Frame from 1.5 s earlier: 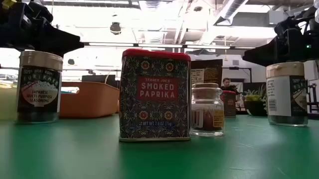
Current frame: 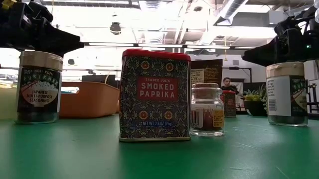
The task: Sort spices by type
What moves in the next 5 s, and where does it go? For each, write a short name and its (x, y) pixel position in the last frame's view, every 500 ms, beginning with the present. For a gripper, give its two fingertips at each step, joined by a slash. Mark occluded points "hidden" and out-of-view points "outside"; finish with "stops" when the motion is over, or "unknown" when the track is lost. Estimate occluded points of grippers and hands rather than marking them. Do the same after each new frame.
robot's left gripper: (82, 49)/(78, 45) (82, 49)/(78, 45) (82, 49)/(78, 45) (82, 45)/(79, 41) (83, 38)/(80, 32) (83, 31)/(81, 25) (84, 36)/(81, 30) (85, 40)/(83, 35) (83, 43)/(82, 39) (86, 47)/(85, 43) (86, 49)/(84, 42)
robot's right gripper: (244, 54)/(243, 58) (244, 54)/(243, 58) (244, 54)/(243, 58) (244, 54)/(243, 58) (244, 54)/(243, 58) (244, 54)/(243, 58) (244, 53)/(243, 57) (244, 46)/(243, 56) (237, 38)/(237, 49) (212, 55)/(213, 60) (210, 68)/(209, 69)

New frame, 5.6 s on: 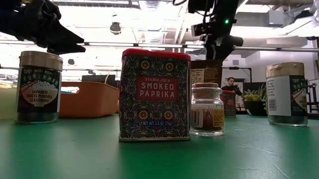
robot's left gripper: (85, 49)/(84, 42) (83, 54)/(81, 48) (79, 51)/(77, 44) (77, 49)/(74, 41) (77, 49)/(74, 41) (76, 49)/(73, 41) stops
robot's right gripper: (213, 72)/(207, 69) (228, 91)/(213, 85) (234, 97)/(222, 93) (228, 95)/(223, 93) (219, 90)/(211, 86) (222, 89)/(215, 86) (224, 89)/(218, 88) (220, 90)/(214, 89) (221, 90)/(214, 89) (221, 84)/(213, 83) (198, 63)/(191, 62)

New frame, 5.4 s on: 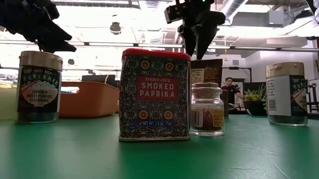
red-lidded smoked paprika tin: (221, 104) (221, 104) (221, 104) (222, 102) (198, 79) (156, 47) (144, 38) (142, 37) (138, 30) (115, 42) (100, 58)
robot's left gripper: (76, 49)/(72, 40) (76, 49)/(72, 40) (76, 49)/(72, 40) (76, 49)/(72, 40) (78, 48)/(75, 39) (102, 38)/(100, 32) (133, 33)/(134, 30) (139, 43)/(141, 41) (134, 40)/(135, 38) (102, 59)/(103, 58) (97, 59)/(98, 57)
robot's right gripper: (200, 61)/(190, 59) (213, 73)/(205, 73) (225, 91)/(214, 89) (228, 102)/(219, 100) (203, 74)/(198, 72) (158, 52)/(158, 51) (147, 41)/(149, 42) (147, 41)/(148, 42) (144, 28)/(145, 30) (151, 30)/(152, 32) (151, 30)/(152, 33)

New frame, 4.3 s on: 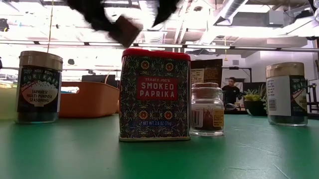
red-lidded smoked paprika tin: (125, 31) (100, 59) (99, 57) (100, 63) (100, 72) (98, 84) hidden hidden hidden hidden hidden
robot's left gripper: (116, 45)/(117, 43) (97, 61)/(98, 59) (97, 59)/(98, 57) (103, 59)/(104, 58) (96, 75)/(99, 73) (93, 89)/(97, 88) (92, 97)/(97, 97) (98, 92)/(103, 91) (104, 78)/(109, 76) (112, 90)/(115, 91) (110, 100)/(112, 102)
robot's right gripper: (154, 31)/(154, 33) (151, 30)/(152, 33) (152, 31)/(153, 34) (153, 49)/(154, 51) (158, 50)/(159, 53) (152, 43)/(154, 47) stops

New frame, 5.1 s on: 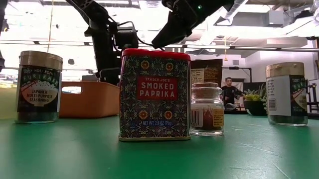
robot's left gripper: (111, 100)/(113, 102) (115, 92)/(116, 93) (111, 85)/(113, 84) (109, 83)/(111, 83) (110, 86)/(113, 86) (107, 98)/(111, 99) (115, 84)/(118, 85) (114, 64)/(116, 61) (109, 57)/(109, 55) (110, 48)/(109, 44) (110, 42)/(108, 37)
robot's right gripper: (152, 43)/(154, 46) (152, 40)/(153, 45) (152, 39)/(152, 44) (150, 38)/(152, 42) (151, 38)/(152, 42) (151, 38)/(152, 43) (151, 38)/(152, 43) (151, 51)/(153, 53) (186, 41)/(185, 49) (214, 47)/(213, 53) (212, 71)/(211, 72)

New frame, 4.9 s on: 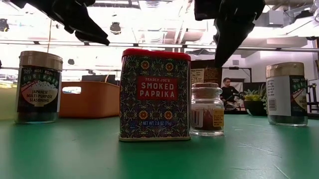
brown spice pouch: (203, 89) (182, 76) (158, 36) (155, 32) (145, 25) (138, 21) (123, 28) (92, 46) (69, 65) (62, 71) (55, 83)
robot's left gripper: (110, 42)/(108, 37) (116, 47)/(112, 39) (131, 22)/(131, 12) (148, 17)/(149, 7) (145, 18)/(150, 11) (146, 15)/(147, 14) (132, 24)/(132, 24) (97, 46)/(97, 46) (76, 65)/(76, 65) (67, 73)/(67, 73) (62, 86)/(62, 86)
robot's right gripper: (214, 68)/(213, 70) (192, 59)/(192, 59) (166, 26)/(166, 26) (160, 23)/(160, 23) (156, 20)/(156, 20) (152, 6)/(152, 7) (151, 4)/(153, 9) (151, 16)/(153, 22) (150, 16)/(153, 22) (150, 9)/(152, 17) (150, 0)/(152, 11)

